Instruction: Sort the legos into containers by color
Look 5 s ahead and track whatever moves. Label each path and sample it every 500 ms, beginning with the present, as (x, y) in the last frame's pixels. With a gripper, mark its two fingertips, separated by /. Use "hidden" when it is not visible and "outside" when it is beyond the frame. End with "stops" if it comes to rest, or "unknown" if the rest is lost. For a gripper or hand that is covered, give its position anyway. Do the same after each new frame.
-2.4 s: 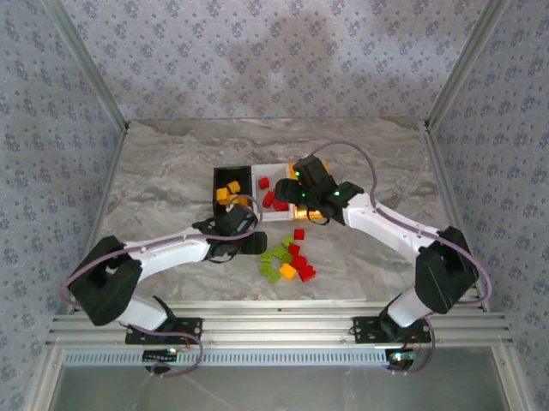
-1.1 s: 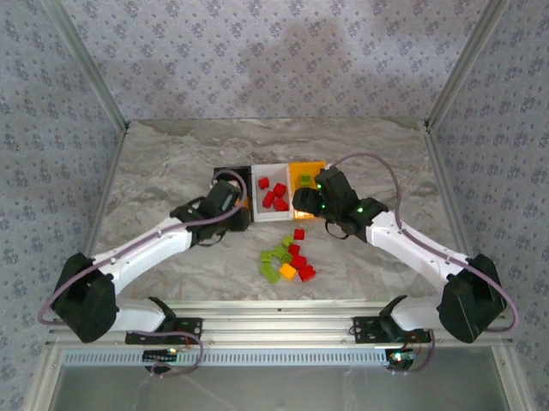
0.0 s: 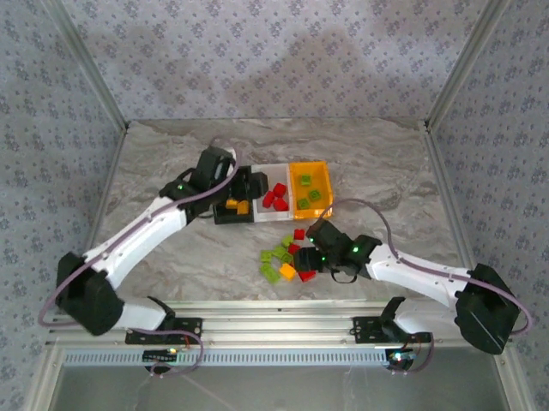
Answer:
red lego brick: (306, 273) hidden hidden hidden hidden (264, 190) stops
robot's left gripper: (234, 186)/(263, 182) (220, 225)/(248, 220) (216, 231)/(244, 225) (206, 239)/(234, 233) (203, 246)/(231, 239) (203, 247)/(230, 241) (201, 249)/(229, 242) (202, 251)/(229, 243) (203, 251)/(230, 243) stops
robot's right gripper: (299, 262)/(320, 261) (300, 277)/(321, 273) (302, 274)/(314, 271) (285, 224)/(297, 223) (264, 183)/(278, 184) (265, 190)/(286, 190) (297, 236)/(319, 238) (296, 227)/(313, 232) (304, 232)/(313, 235) (303, 190)/(312, 193) (302, 181)/(310, 183)

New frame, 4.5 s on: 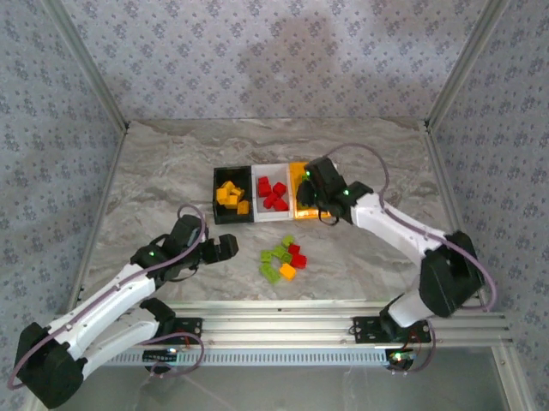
red lego brick: hidden hidden (277, 192) (274, 198) (273, 198) (272, 199) (271, 199) hidden (271, 201) hidden (272, 202)
red lego brick: (298, 261) (298, 261) (298, 261) (298, 261) (302, 261) (305, 262) (306, 261) hidden (273, 191) stops
robot's right gripper: (303, 193)/(312, 195) (303, 181)/(311, 183) (270, 180)/(283, 181) (271, 193)/(292, 192) (291, 261)/(313, 258) (302, 260)/(322, 261) (305, 256)/(318, 257) (272, 207)/(284, 207) (263, 180)/(282, 181) (274, 208)/(293, 207) (277, 238)/(297, 236)

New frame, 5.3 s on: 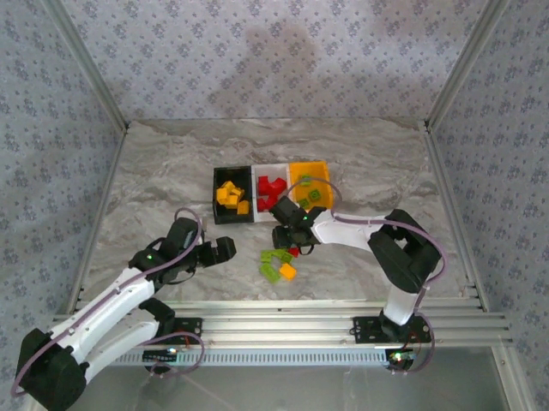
robot's left gripper: (205, 256)/(231, 247) (205, 256)/(231, 247) (206, 256)/(232, 248) (209, 249)/(235, 241) (245, 246)/(267, 249) (255, 256)/(271, 262) (256, 255)/(268, 260) (258, 250)/(267, 254) (294, 199)/(304, 202) (301, 180)/(316, 183) (293, 177)/(321, 182)
robot's right gripper: (280, 240)/(295, 238) (281, 228)/(291, 227) (305, 184)/(314, 186) (294, 176)/(314, 180) (306, 195)/(326, 199) (316, 200)/(336, 206) (317, 202)/(337, 208) (320, 205)/(340, 211) (333, 221)/(353, 228) (338, 227)/(358, 235) (338, 226)/(359, 234)

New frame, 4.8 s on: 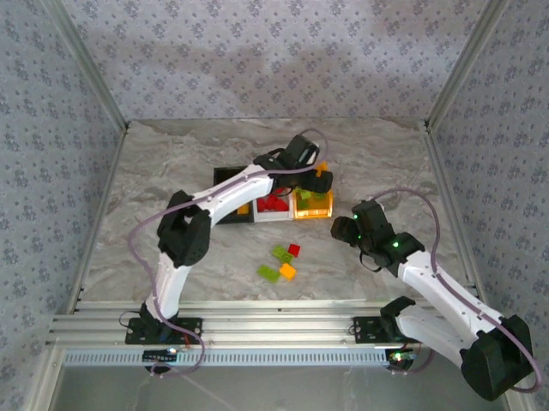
long green lego brick: (269, 273) (269, 273) (269, 273) (269, 273) (269, 273) (269, 274) (282, 245) (304, 197) (309, 199) stops
robot's left gripper: (298, 175)/(326, 181) (262, 198)/(291, 204) (206, 242)/(234, 241) (188, 246)/(217, 242) (182, 245)/(211, 241) (181, 245)/(210, 241) (187, 244)/(216, 240) (202, 248)/(230, 245) (204, 248)/(232, 245) (200, 246)/(228, 242) (197, 247)/(225, 243)
robot's right gripper: (338, 226)/(359, 234) (325, 229)/(346, 234) (280, 255)/(298, 250) (257, 272)/(273, 260) (259, 276)/(271, 264) (262, 273)/(268, 267) (276, 220)/(284, 217) (303, 183)/(311, 183) (299, 179)/(318, 181) (269, 238)/(288, 231) (269, 254)/(285, 243)

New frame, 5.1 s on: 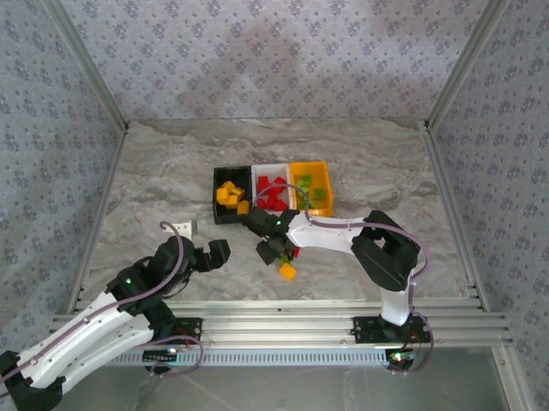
green lego brick: (287, 257) (288, 259) (288, 259) (288, 259) (288, 259) hidden hidden hidden hidden hidden (316, 199)
robot's left gripper: (197, 247)/(225, 243) (196, 248)/(224, 243) (197, 249)/(225, 245) (198, 250)/(226, 246) (224, 246)/(251, 247) (277, 247)/(296, 256) (283, 258)/(293, 264) (291, 230)/(301, 234) (303, 188)/(315, 191) (283, 174)/(312, 178) (225, 235)/(253, 234)
robot's right gripper: (269, 254)/(285, 244) (272, 251)/(280, 246) (294, 189)/(303, 188) (295, 178)/(313, 179) (309, 198)/(329, 201) (324, 213)/(345, 217) (334, 211)/(354, 216) (337, 216)/(357, 222) (338, 222)/(358, 228) (316, 232)/(337, 235) (286, 248)/(307, 246)

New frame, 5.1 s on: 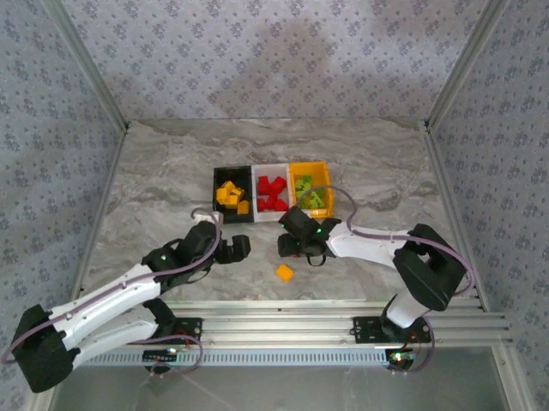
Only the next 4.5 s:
red lego brick: (294, 251) hidden hidden (266, 202) stops
yellow lego brick: (284, 272) (284, 272) (284, 272) (284, 272) hidden hidden hidden hidden (240, 187) (241, 183)
robot's left gripper: (217, 244)/(245, 241) (199, 256)/(226, 247) (194, 262)/(221, 252) (203, 256)/(231, 251) (269, 259)/(291, 271) (278, 269)/(292, 280) (271, 251)/(281, 257) (228, 189)/(240, 188) (222, 171)/(251, 167) (159, 185)/(192, 175)
robot's right gripper: (285, 247)/(304, 246) (287, 247)/(296, 246) (265, 188)/(275, 188) (254, 185)/(274, 185) (301, 198)/(322, 202) (314, 205)/(335, 210) (317, 204)/(338, 209) (319, 208)/(340, 214) (322, 206)/(345, 212) (331, 204)/(361, 212)

